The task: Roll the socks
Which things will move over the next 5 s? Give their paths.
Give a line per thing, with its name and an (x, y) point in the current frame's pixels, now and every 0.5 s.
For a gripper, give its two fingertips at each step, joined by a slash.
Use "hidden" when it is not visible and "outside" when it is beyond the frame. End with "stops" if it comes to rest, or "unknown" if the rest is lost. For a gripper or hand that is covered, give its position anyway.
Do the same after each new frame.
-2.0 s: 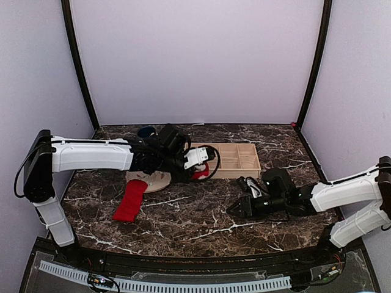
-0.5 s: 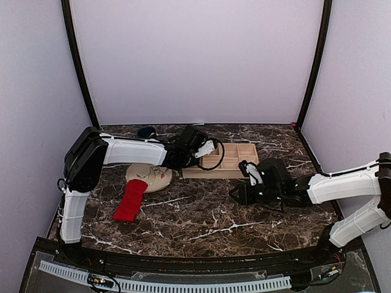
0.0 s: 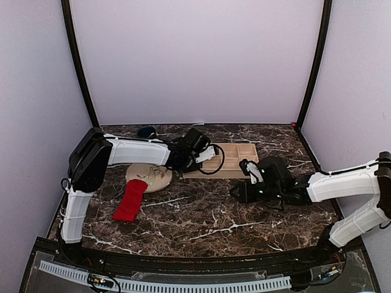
robot's left gripper: (191, 156)/(192, 158) (194, 159)/(195, 162) (195, 164)/(196, 166) (193, 164)/(194, 166) (193, 166)/(194, 168) (194, 167)/(195, 169) (194, 165)/(198, 169) (192, 163)/(198, 167) (190, 156)/(195, 159) (194, 159)/(196, 160) (196, 159)/(198, 160)
robot's right gripper: (231, 191)/(239, 190) (231, 191)/(240, 190) (232, 190)/(240, 189) (231, 190)/(240, 189) (229, 189)/(239, 188) (227, 188)/(236, 187) (225, 188)/(234, 187) stops

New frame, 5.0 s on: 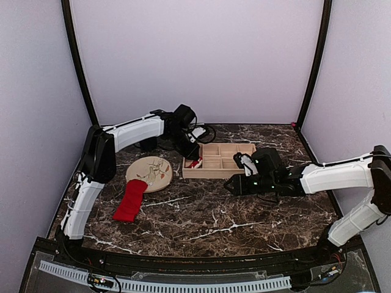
robot's left gripper: (196, 158)/(198, 160) (196, 163)/(198, 164) (192, 154)/(197, 158) (164, 138)/(171, 143) (133, 148)/(154, 160) (118, 164)/(140, 167) (114, 183)/(130, 179) (120, 189)/(132, 183) (126, 188)/(132, 185) (131, 185)/(133, 184) (128, 183)/(131, 182)
robot's right gripper: (225, 185)/(233, 185) (224, 186)/(233, 185) (224, 185)/(233, 185) (211, 186)/(221, 182) (193, 172)/(209, 168) (170, 170)/(182, 169) (154, 188)/(166, 186) (152, 191)/(164, 189) (156, 198)/(168, 195) stops

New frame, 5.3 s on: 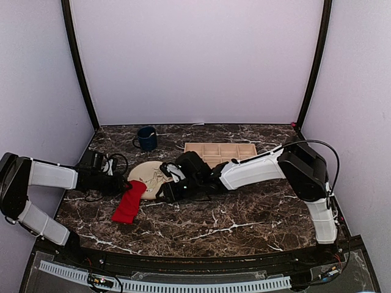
long red sock: (129, 202) (129, 201) (129, 200) (131, 203) (133, 204) (135, 205) (138, 201) (152, 199) (169, 196) (175, 195) (180, 192)
beige patterned plate: (152, 180) (149, 176) (146, 172) stops
robot's left gripper: (128, 188)/(132, 186) (126, 187)/(131, 184) (126, 182)/(130, 180) (130, 190)/(134, 187) (131, 193)/(136, 190) (134, 194)/(135, 193) (139, 190)/(139, 189) (159, 184)/(159, 184) (173, 182)/(173, 182) (179, 182)/(179, 182) (180, 179)/(180, 179)
robot's right gripper: (157, 198)/(167, 195) (152, 196)/(162, 193) (150, 195)/(161, 192) (147, 190)/(157, 188) (147, 190)/(157, 188) (147, 191)/(157, 188) (159, 196)/(169, 193) (176, 196)/(185, 193) (181, 193)/(188, 194) (186, 189)/(190, 192) (189, 188)/(190, 190)

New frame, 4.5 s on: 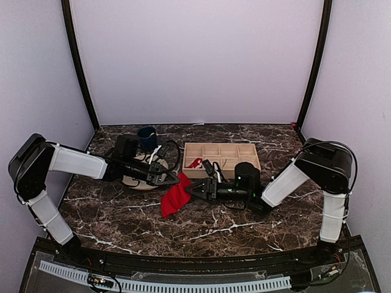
long red sock: (175, 195) (181, 192) (182, 189) (192, 183) (210, 185) (205, 198) (196, 208) (198, 208) (198, 208) (197, 208) (201, 208)
robot's left gripper: (179, 182)/(179, 182) (180, 179)/(180, 179) (173, 181)/(174, 181) (170, 178)/(173, 178) (172, 178)/(175, 178) (163, 179)/(167, 178) (153, 178)/(158, 177) (181, 189)/(187, 189) (198, 195)/(204, 196) (196, 202)/(203, 204) (194, 210)/(201, 212)
robot's right gripper: (186, 189)/(190, 192) (189, 187)/(190, 189) (190, 184)/(190, 184) (198, 171)/(198, 171) (222, 177)/(222, 177) (200, 195)/(200, 195) (176, 197)/(188, 191) (208, 195)/(220, 190) (213, 197)/(225, 192) (216, 202)/(224, 199) (222, 204)/(226, 202)

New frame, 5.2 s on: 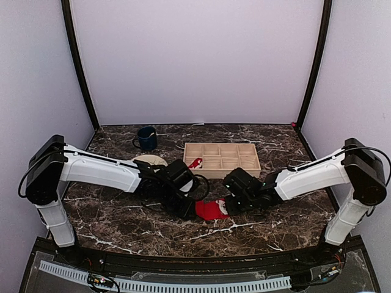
long red sock: (206, 209) (212, 210) (216, 212) (217, 212) (216, 213) (214, 212) (209, 210) (205, 209) stops
robot's left gripper: (188, 215)/(195, 218) (187, 207)/(199, 211) (193, 213)/(207, 222) (194, 203)/(209, 213) (192, 202)/(207, 212) (187, 200)/(202, 211) (174, 198)/(191, 208) (162, 196)/(180, 204) (184, 197)/(188, 199) (185, 200)/(186, 200) (185, 208)/(185, 208)
robot's right gripper: (228, 206)/(232, 205) (228, 211)/(233, 210) (228, 226)/(232, 225) (229, 223)/(235, 222) (225, 210)/(230, 210) (223, 211)/(228, 210) (221, 210)/(226, 210) (221, 210)/(226, 210) (220, 197)/(225, 196) (217, 200)/(222, 199) (220, 206)/(225, 205)

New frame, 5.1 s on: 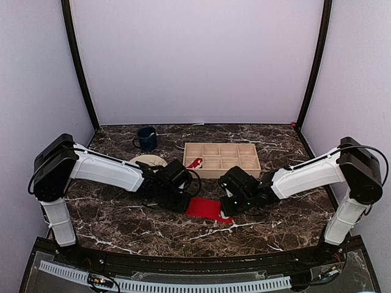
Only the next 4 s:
long red sock: (205, 209) (204, 207) (200, 208) (195, 211) stops
robot's left gripper: (185, 207)/(186, 208) (189, 197)/(189, 197) (191, 192)/(191, 192) (196, 193)/(196, 193) (197, 194)/(198, 194) (189, 174)/(200, 179) (172, 186)/(185, 190) (166, 192)/(178, 195) (165, 191)/(178, 195)
robot's right gripper: (221, 208)/(226, 206) (221, 212)/(225, 211) (205, 227)/(209, 225) (191, 233)/(195, 231) (185, 225)/(192, 220) (204, 230)/(213, 219) (203, 240)/(209, 228) (195, 244)/(199, 233) (198, 243)/(201, 235)

